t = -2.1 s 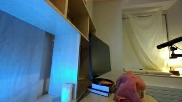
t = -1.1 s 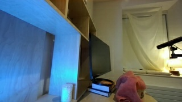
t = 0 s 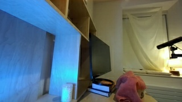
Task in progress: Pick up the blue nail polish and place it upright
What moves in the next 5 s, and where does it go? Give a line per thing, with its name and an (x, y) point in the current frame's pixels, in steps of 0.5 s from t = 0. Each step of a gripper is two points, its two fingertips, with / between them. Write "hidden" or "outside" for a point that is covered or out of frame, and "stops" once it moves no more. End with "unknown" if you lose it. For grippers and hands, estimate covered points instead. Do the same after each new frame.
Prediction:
gripper: outside outside outside outside (173, 68)/outside (172, 70)/outside (176, 85)/outside outside outside outside outside

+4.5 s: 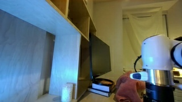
blue nail polish bottle: hidden hidden hidden hidden hidden hidden (141, 90) (153, 86) (165, 86) (172, 84) (171, 85)
gripper: outside outside outside outside outside outside (142, 88)/(145, 92) (155, 83)/(159, 87) (165, 84)/(170, 87) (173, 78)/(179, 81) (169, 80)/(175, 82)

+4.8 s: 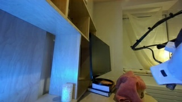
blue nail polish bottle: (172, 84) (169, 86) (166, 87) (166, 91) hidden hidden hidden hidden hidden hidden hidden
gripper: (171, 79)/(177, 81) (166, 82)/(172, 84) (166, 84)/(171, 87) (167, 86)/(172, 89) (167, 96)/(173, 99) outside outside outside outside outside outside

